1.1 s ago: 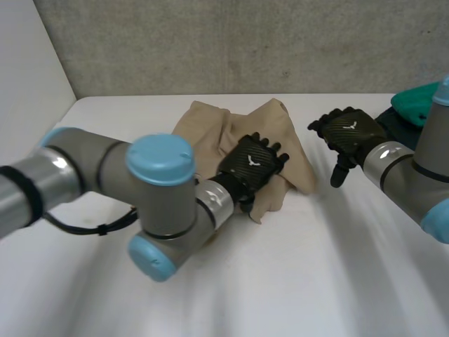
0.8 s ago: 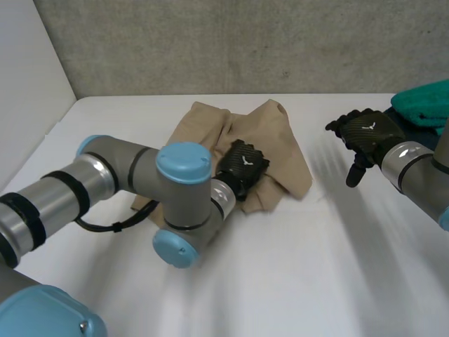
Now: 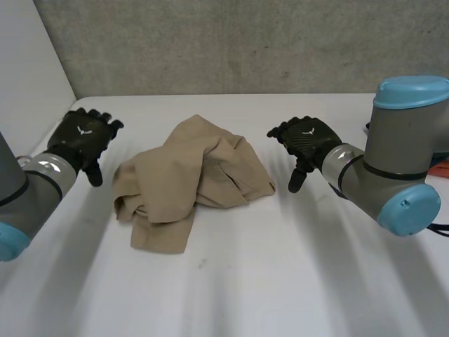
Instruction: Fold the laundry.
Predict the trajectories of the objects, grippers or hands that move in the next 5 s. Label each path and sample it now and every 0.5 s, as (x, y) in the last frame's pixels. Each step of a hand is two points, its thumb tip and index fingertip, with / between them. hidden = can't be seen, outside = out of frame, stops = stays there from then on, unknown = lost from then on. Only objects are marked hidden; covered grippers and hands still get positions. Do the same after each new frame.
khaki shorts: (188, 181) (188, 177) (193, 135) (212, 164) (193, 53) (208, 124) (217, 170) (211, 140) (204, 137) (206, 195) (206, 214)
left robot hand: (97, 183)/(121, 126) (182, 192)/(188, 131) (149, 89)/(148, 65) (142, 122)/(147, 99) (118, 27)/(118, 9) (125, 159)/(132, 125) (138, 231)/(148, 196) (152, 213)/(158, 192) outside (119, 157)/(135, 94) (123, 191)/(139, 137)
right robot hand: (293, 190)/(269, 136) (260, 196)/(245, 147) (295, 98)/(280, 76) (296, 113)/(275, 91) (301, 28)/(294, 9) (295, 138)/(284, 117) (291, 208)/(276, 184) (290, 206)/(274, 182) outside (294, 154)/(265, 98) (297, 174)/(269, 125)

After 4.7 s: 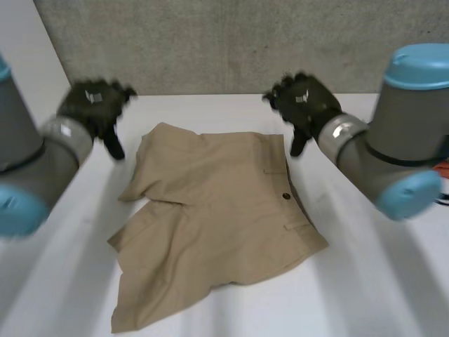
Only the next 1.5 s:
left robot hand: (119, 157)/(135, 94) (125, 208)/(140, 157) (131, 259)/(146, 220) (135, 300)/(151, 270)
right robot hand: (294, 154)/(265, 98) (299, 183)/(272, 138) (303, 212)/(279, 178) (307, 235)/(284, 210)

